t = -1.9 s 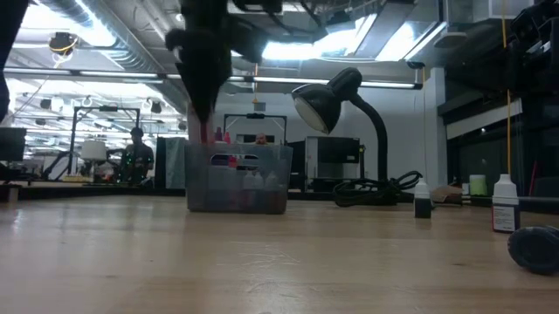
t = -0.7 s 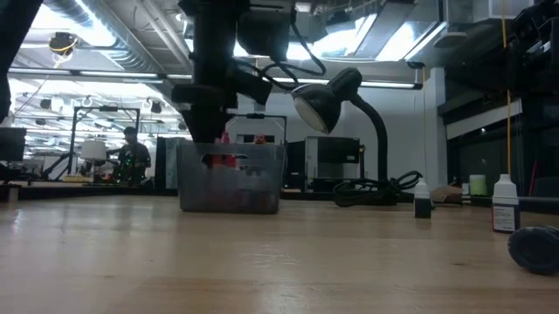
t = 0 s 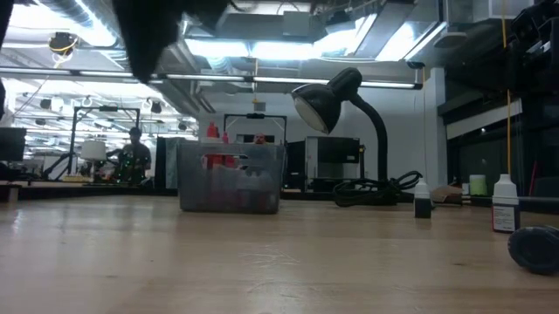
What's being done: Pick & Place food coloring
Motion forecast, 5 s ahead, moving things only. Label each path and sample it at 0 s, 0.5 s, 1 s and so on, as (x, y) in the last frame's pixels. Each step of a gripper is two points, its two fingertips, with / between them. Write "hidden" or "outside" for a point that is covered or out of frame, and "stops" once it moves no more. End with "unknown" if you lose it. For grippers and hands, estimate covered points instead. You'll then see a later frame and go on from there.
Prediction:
blue food coloring bottle: hidden hidden hidden hidden hidden hidden (54, 52) (93, 65) (157, 85) (209, 109) (207, 139)
robot's left gripper: (144, 84)/(136, 79) (1, 26)/outside outside outside outside outside outside (123, 55)/(120, 47) (177, 84)/(174, 80) (208, 92)/(207, 88) (204, 122)/(202, 119)

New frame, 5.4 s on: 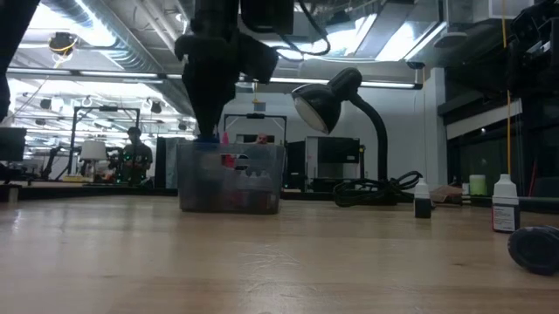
robot's left gripper: (208, 140)/(206, 138) (201, 147)/(197, 146) (227, 99)/(223, 87) (231, 5)/outside outside outside outside outside outside outside outside
robot's right gripper: (449, 78)/(449, 78) (449, 78)/(449, 78) (449, 78)/(449, 78) (449, 78)/(449, 78) (449, 78)/(449, 78) (449, 78)/(449, 78) (449, 78)/(449, 78) (457, 68)/(457, 68) (466, 37)/(466, 37) outside/(462, 13) outside

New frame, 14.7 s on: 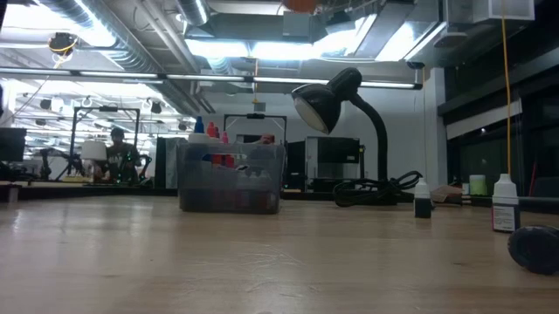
yellow food coloring bottle: (301, 1) (319, 37) (297, 66) (255, 94) (248, 113) (245, 112) (243, 114) (235, 121) (228, 137) (224, 151) (221, 164)
robot's left gripper: outside (324, 23)/(330, 13) (305, 49)/(310, 41) (261, 80)/(265, 75) (257, 98)/(259, 94) (251, 98)/(259, 93) (238, 100)/(250, 95) (229, 106)/(242, 103) (225, 117)/(238, 114) (221, 132)/(235, 129) (217, 145)/(231, 144)
robot's right gripper: outside outside outside outside outside outside outside/(385, 9) outside/(380, 8) stops

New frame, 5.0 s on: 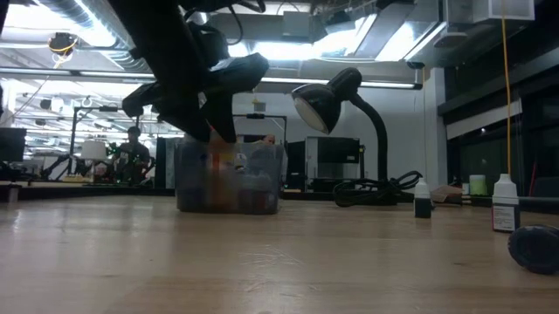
robot's left gripper: (217, 145)/(231, 144) (210, 145)/(239, 141) (239, 95)/(265, 89) (266, 3)/outside outside outside (131, 39)/(136, 31) (120, 51)/(128, 42) (143, 72)/(145, 58) (154, 73)/(147, 56) (154, 93)/(155, 85)
robot's right gripper: outside/(379, 8) outside/(378, 8) outside/(378, 7) outside/(380, 8) outside outside outside outside outside outside outside

